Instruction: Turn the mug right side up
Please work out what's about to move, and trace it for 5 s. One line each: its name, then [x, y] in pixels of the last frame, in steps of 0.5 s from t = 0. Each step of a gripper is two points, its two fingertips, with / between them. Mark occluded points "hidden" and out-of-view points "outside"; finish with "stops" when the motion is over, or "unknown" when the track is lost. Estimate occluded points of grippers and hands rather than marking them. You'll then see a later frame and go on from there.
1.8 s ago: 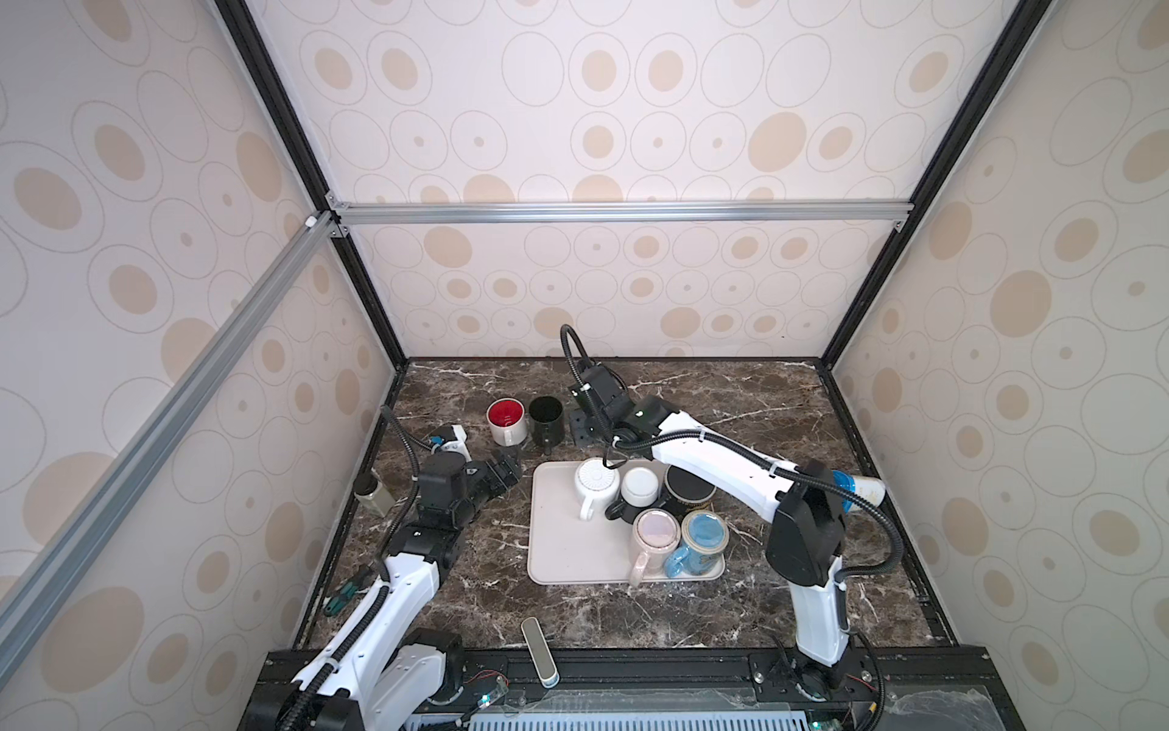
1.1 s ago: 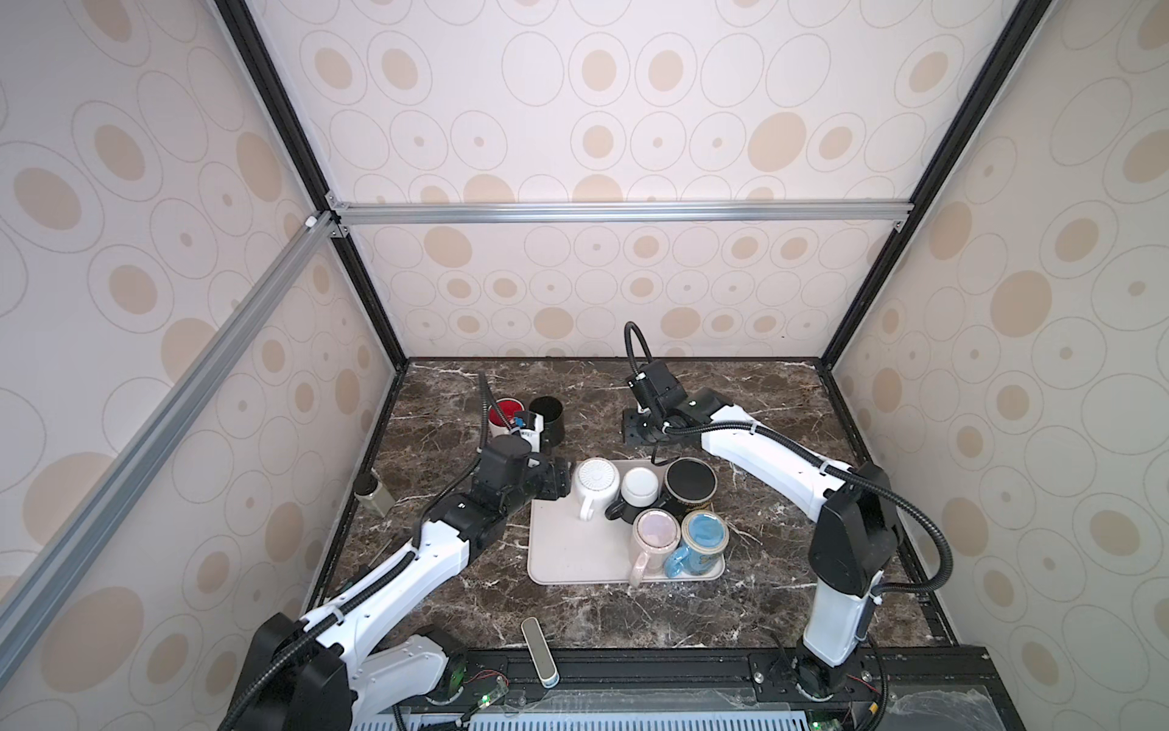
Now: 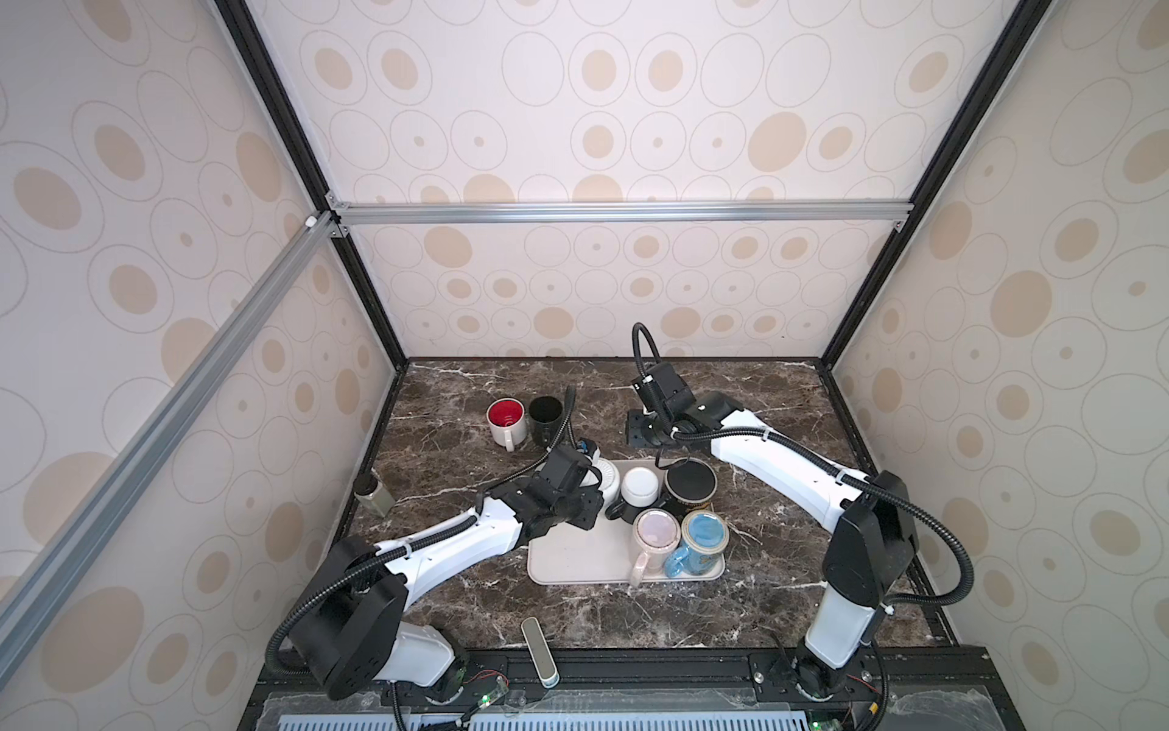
white mug: [595, 484] [595, 484] [595, 484] [595, 484] [595, 484] [595, 483] [592, 473] [581, 444] [571, 414] [563, 384] [566, 370]
robot's left gripper: [583, 496]/[604, 503] [584, 499]/[601, 504] [583, 498]/[597, 503] [580, 497]/[595, 502] [582, 498]/[595, 502] [586, 497]/[592, 499] [583, 495]/[589, 497] [583, 488]/[589, 490] [575, 472]/[582, 474] [553, 401]/[557, 401] [567, 403]/[567, 401]
robot's right gripper: [628, 432]/[642, 433] [630, 440]/[644, 441] [629, 445]/[643, 445] [629, 445]/[643, 446] [629, 445]/[643, 446] [629, 445]/[643, 446] [628, 445]/[641, 446] [628, 444]/[640, 444] [632, 425]/[642, 426] [630, 417]/[641, 418] [598, 405]/[608, 406]

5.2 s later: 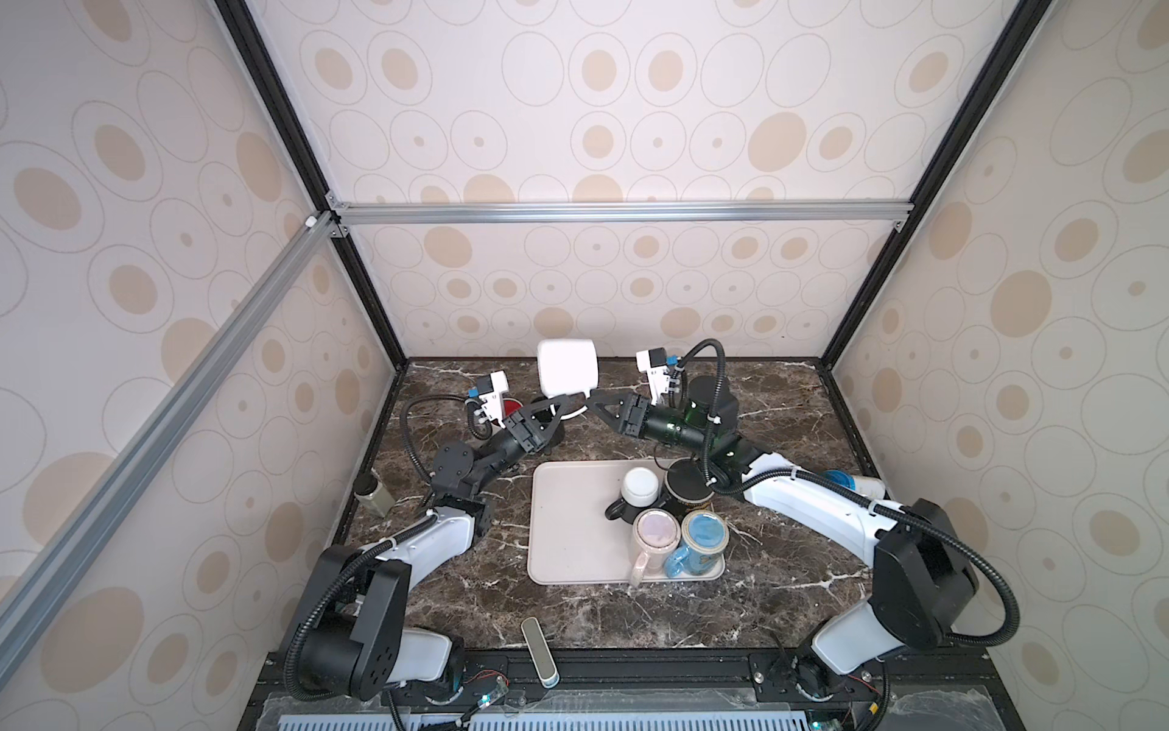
white mug: [568, 369] [564, 367] [561, 365] [555, 365] [553, 367] [572, 376] [600, 384] [603, 392] [595, 406] [591, 415] [587, 419]
robot's left gripper: [567, 401]/[566, 400] [566, 399]/[565, 398] [567, 401]/[566, 400] [568, 402]/[566, 401] [569, 405]/[567, 402] [524, 422]/[550, 405] [515, 434]/[558, 427] [526, 450]/[570, 447] [534, 453]/[576, 450] stops
robot's right gripper: [588, 403]/[596, 406] [581, 393]/[584, 395] [574, 393]/[575, 395] [570, 390]/[571, 391] [569, 391]/[570, 392] [579, 390]/[581, 391] [618, 394]/[623, 394] [609, 412]/[614, 411] [600, 413]/[605, 413] [595, 419]/[600, 419] [590, 427]/[595, 426]

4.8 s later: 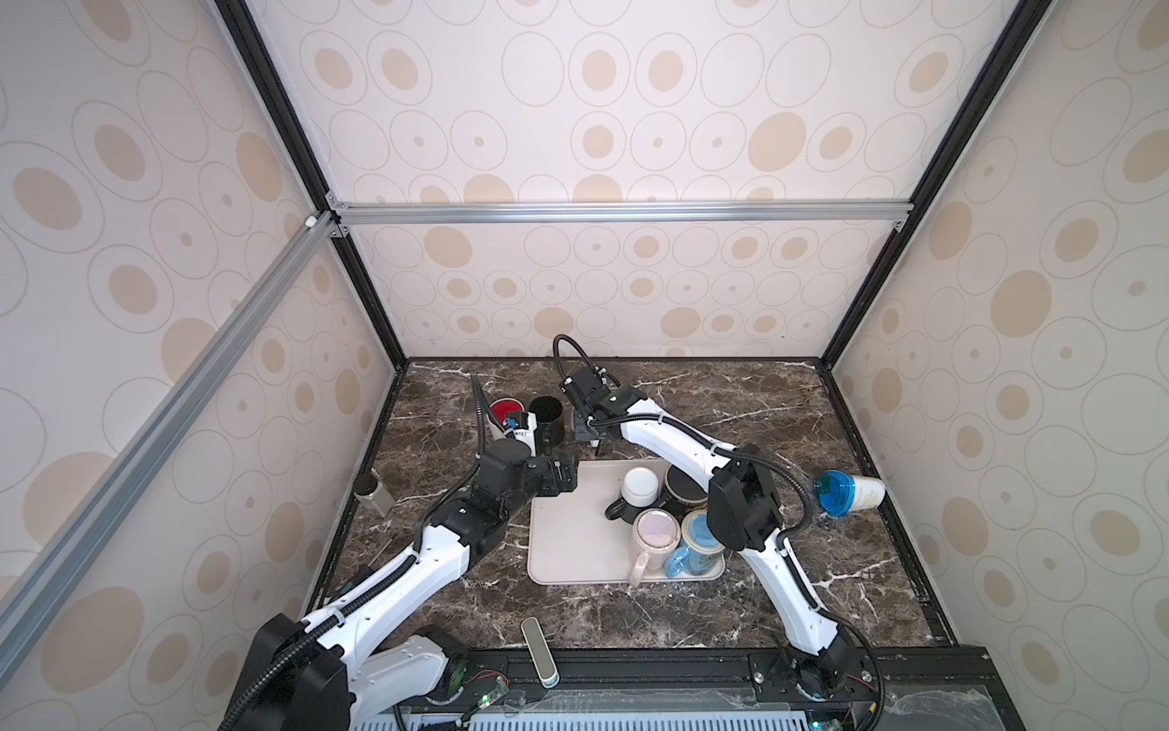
robot's left gripper: [537, 458]/[578, 453] [537, 461]/[578, 457] [537, 461]/[578, 457] [536, 462]/[577, 458] [534, 465]/[576, 461] [533, 467]/[574, 462] [530, 468]/[572, 463] [530, 468]/[572, 465] [545, 477]/[578, 476] [572, 496]/[605, 503] [588, 502]/[613, 510]
robot's right gripper: [592, 425]/[596, 425] [589, 431]/[594, 430] [584, 433]/[589, 432] [580, 438]/[586, 437] [578, 441]/[586, 440] [575, 440]/[585, 439] [575, 445]/[585, 444] [583, 416]/[593, 414] [603, 432]/[613, 430] [617, 429]/[627, 428] [619, 432]/[629, 432]

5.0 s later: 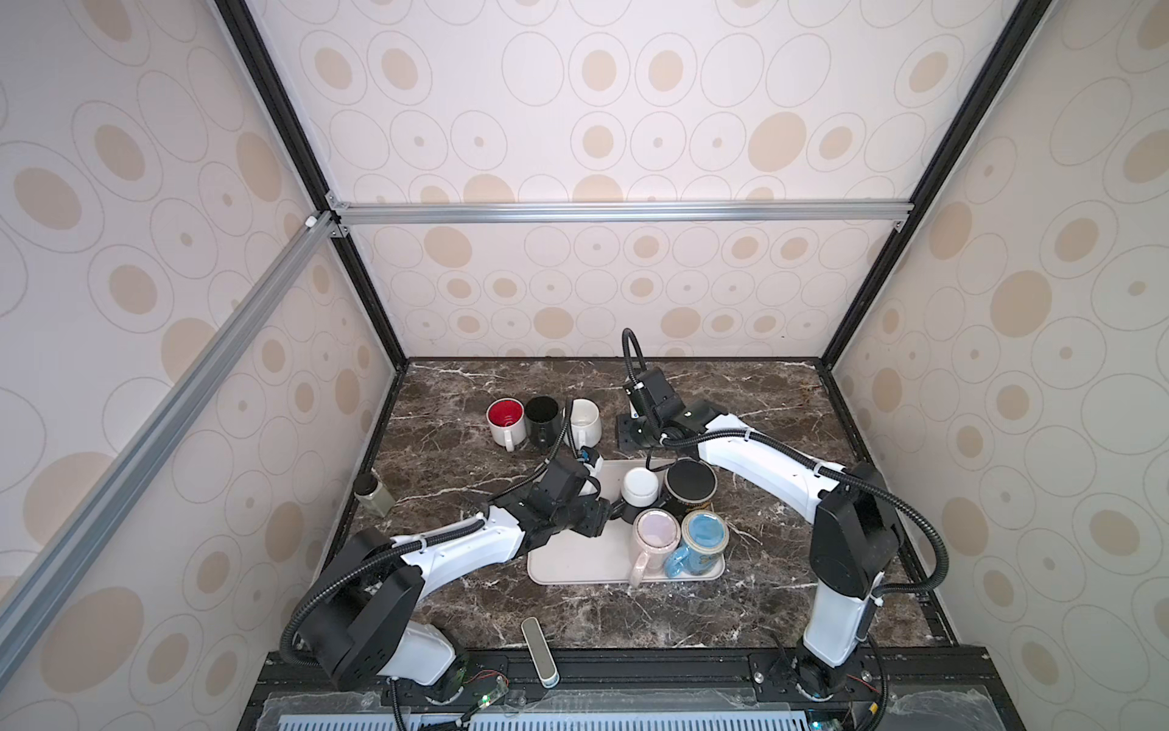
black mug with white base: [637, 493] [637, 493] [637, 492] [636, 490] [634, 488] [631, 485] [629, 484] [625, 477] [615, 452] [593, 416] [572, 384]
robot's left gripper: [588, 502]/[613, 510] [597, 504]/[618, 513] [607, 498]/[626, 506] [618, 502]/[626, 506] [612, 499]/[629, 508] [616, 499]/[625, 503] [618, 499]/[623, 501] [615, 493]/[620, 496] [606, 474]/[612, 477] [598, 445]/[603, 447] [566, 407]/[569, 407]
robot's right gripper: [619, 432]/[629, 432] [622, 437]/[632, 437] [624, 436]/[634, 436] [625, 436]/[634, 436] [626, 436]/[634, 436] [627, 436]/[635, 437] [628, 436]/[636, 437] [627, 428]/[634, 428] [666, 412]/[673, 414] [665, 409]/[675, 411] [657, 397]/[664, 401]

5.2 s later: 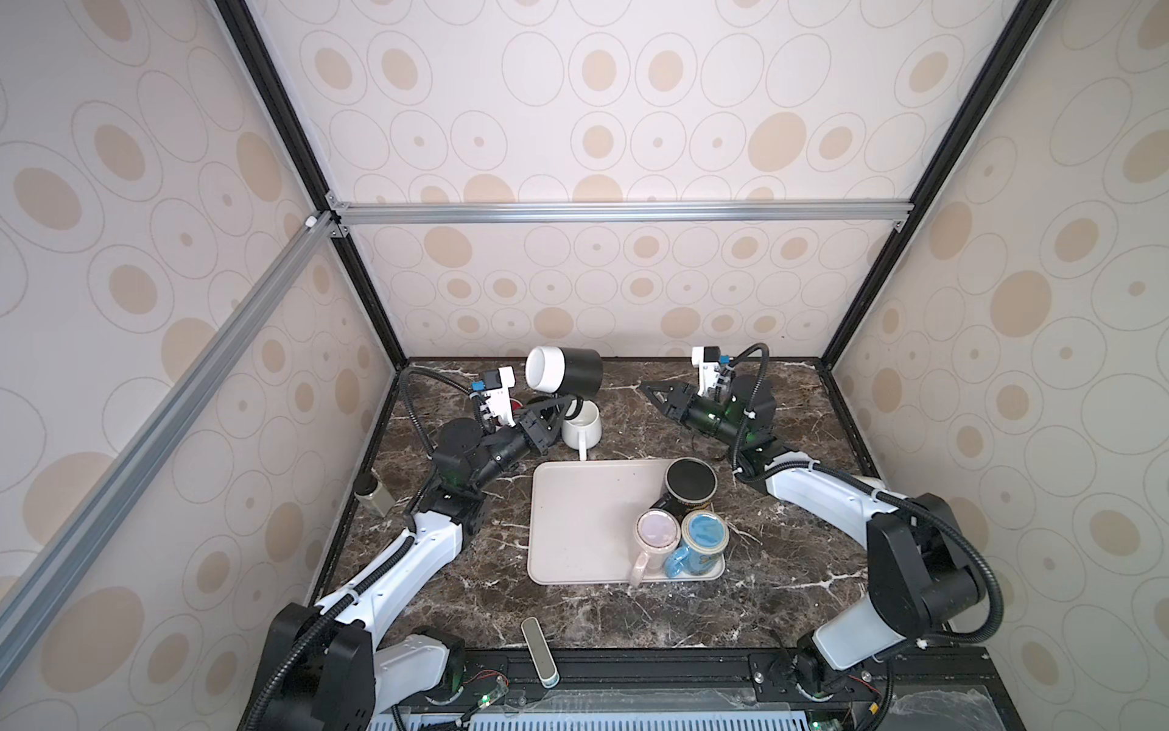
black mug with white base: [564, 373] [570, 364] [570, 358] [568, 360] [566, 358] [566, 356] [567, 357] [584, 368] [614, 383] [625, 404] [621, 415]
robot's left gripper: [568, 402]/[570, 402] [572, 393]/[573, 393] [573, 388]/[574, 388] [573, 390]/[573, 390] [577, 390]/[577, 390] [579, 387]/[579, 387] [569, 399]/[586, 395] [542, 427]/[573, 420] [537, 431]/[569, 426] [545, 437]/[578, 432] [548, 440]/[581, 435]
robot's right gripper: [642, 386]/[646, 390] [615, 390]/[613, 394] [596, 406]/[594, 406] [591, 394]/[589, 394] [585, 390]/[583, 390] [581, 387]/[580, 387] [582, 386]/[582, 387] [601, 392]/[603, 394] [620, 402]/[625, 402] [627, 426]/[632, 426] [623, 428]/[628, 427]

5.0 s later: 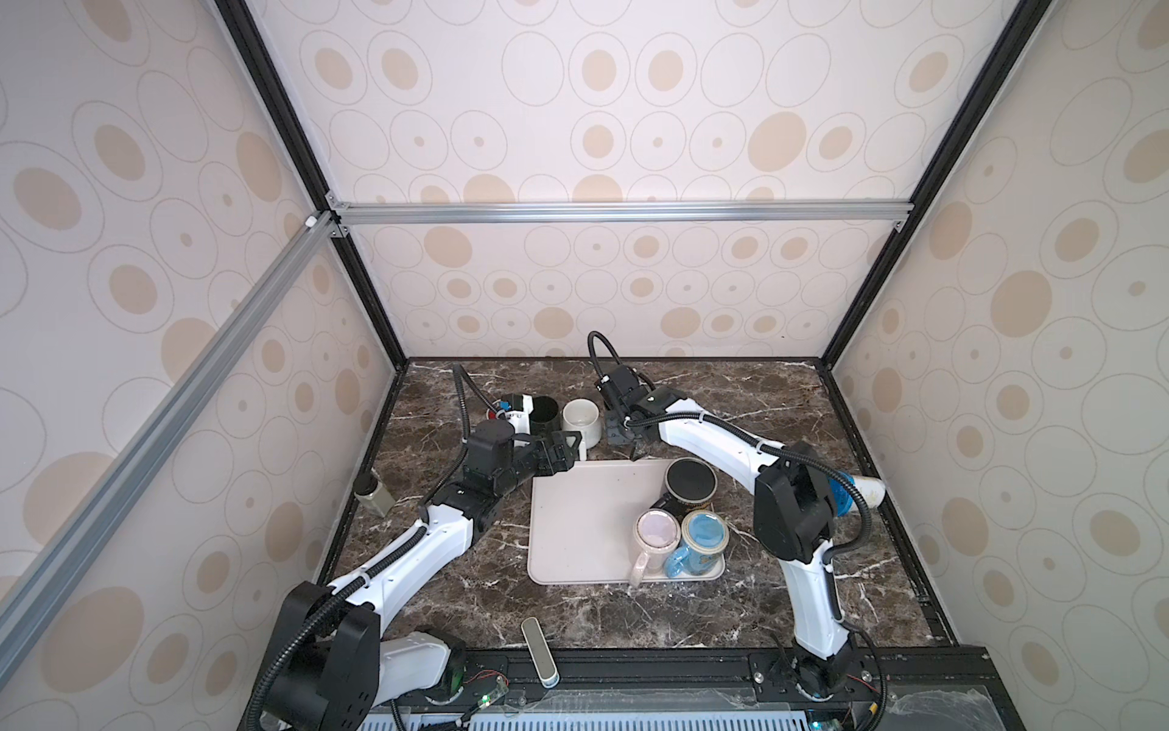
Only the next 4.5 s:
robot's left gripper: [548, 440]/[581, 435] [547, 440]/[580, 434] [547, 441]/[580, 435] [547, 442]/[580, 436] [547, 442]/[581, 437] [547, 443]/[582, 437] [548, 443]/[582, 438] [551, 446]/[585, 443] [589, 469]/[626, 482] [616, 516]/[651, 539]
robot's right gripper: [623, 428]/[628, 427] [622, 429]/[627, 429] [621, 436]/[626, 435] [621, 436]/[626, 436] [620, 436]/[624, 436] [617, 437]/[622, 437] [607, 439]/[618, 439] [620, 423]/[634, 422] [646, 421]/[660, 421] [655, 433]/[668, 433]

